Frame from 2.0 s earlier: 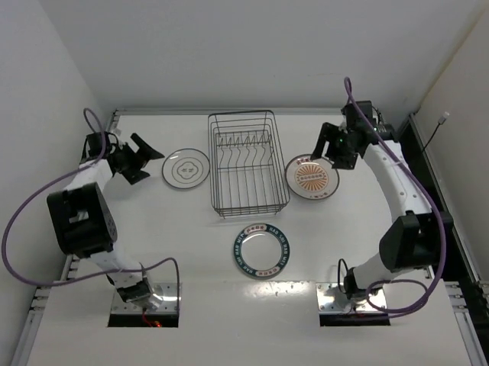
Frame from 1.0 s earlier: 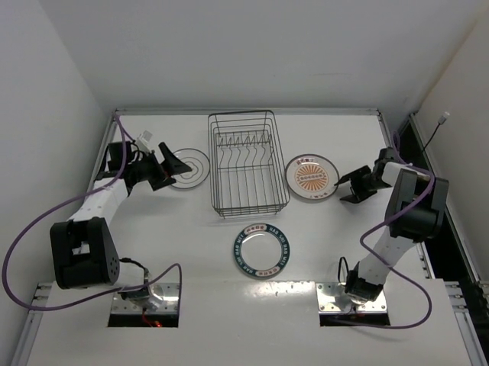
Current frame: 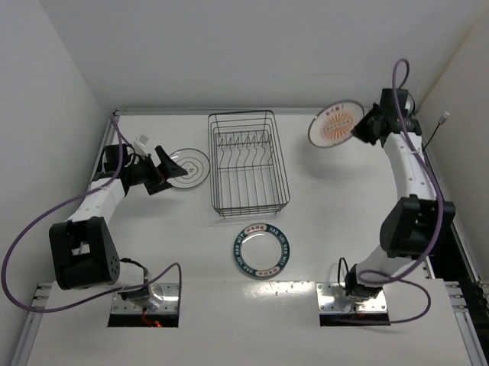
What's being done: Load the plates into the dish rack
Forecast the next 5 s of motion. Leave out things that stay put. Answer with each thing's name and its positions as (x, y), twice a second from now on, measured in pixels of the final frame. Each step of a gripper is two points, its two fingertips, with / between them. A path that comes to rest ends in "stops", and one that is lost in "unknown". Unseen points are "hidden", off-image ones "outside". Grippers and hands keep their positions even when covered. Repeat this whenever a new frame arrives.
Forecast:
orange sunburst plate: (336, 124) (306, 115) (279, 130) (270, 135) (267, 139) stops
teal-rimmed lettered plate: (261, 251) (261, 251) (261, 251) (261, 251) (261, 251) (261, 251) (261, 251) (261, 251) (263, 249) (280, 233) (281, 158)
robot's left gripper: (173, 184)/(187, 172) (173, 185)/(187, 173) (173, 186)/(187, 175) (173, 188)/(188, 176) (173, 187)/(187, 175) (173, 188)/(183, 174) (169, 189)/(179, 175) (168, 190)/(178, 175) (168, 191)/(178, 176) (167, 189)/(177, 174) (158, 192)/(172, 177)
robot's right gripper: (352, 132)/(352, 132) (306, 113)/(306, 113) (295, 122)/(295, 122) (275, 132)/(276, 132) (287, 129)/(308, 129) (288, 233)/(302, 239) (280, 231)/(288, 237) (281, 237)/(285, 240) (287, 246)/(287, 246) (306, 225)/(306, 225) (313, 122)/(313, 122)

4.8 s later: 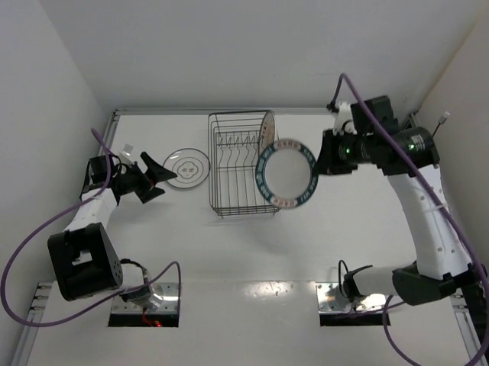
teal-rimmed lettered plate: (287, 174) (272, 132) (265, 125) (261, 134) (260, 139) stops
white plate with thin dark rim: (186, 168) (186, 168) (186, 168) (186, 168) (186, 168) (186, 168) (186, 168) (185, 163) (195, 149) (221, 146) (244, 150)
robot's left gripper: (165, 190)/(176, 175) (151, 194)/(169, 180) (155, 197)/(175, 185) (156, 198)/(177, 187) (163, 200)/(181, 187) (170, 200)/(181, 182) (173, 189)/(177, 176) (176, 176)/(176, 176) (160, 142)/(160, 142) (202, 160)/(202, 160) (224, 168)/(224, 168)
robot's right gripper: (314, 171)/(314, 171) (298, 122)/(298, 122) (276, 118)/(276, 118) (266, 134)/(266, 134) (257, 150)/(262, 150) (258, 116)/(276, 118) (287, 162)/(304, 162) (297, 159)/(314, 160) (282, 156)/(301, 158) (258, 159)/(268, 164) (259, 152)/(259, 152)

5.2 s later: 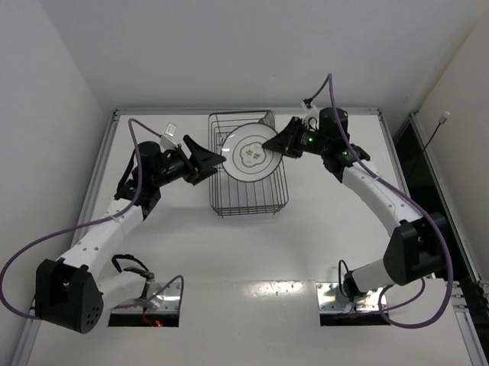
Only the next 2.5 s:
white plate with thin dark rim: (251, 152) (251, 127) (256, 131) (259, 134) (257, 138) (254, 143)
robot's left gripper: (218, 167)/(225, 158) (179, 174)/(200, 163) (164, 180)/(187, 170) (164, 180)/(187, 171) stops
robot's right gripper: (264, 145)/(264, 145) (263, 105)/(264, 105) (259, 126)/(259, 126) (264, 120)/(265, 120) (256, 134)/(257, 134) (243, 139)/(266, 136)

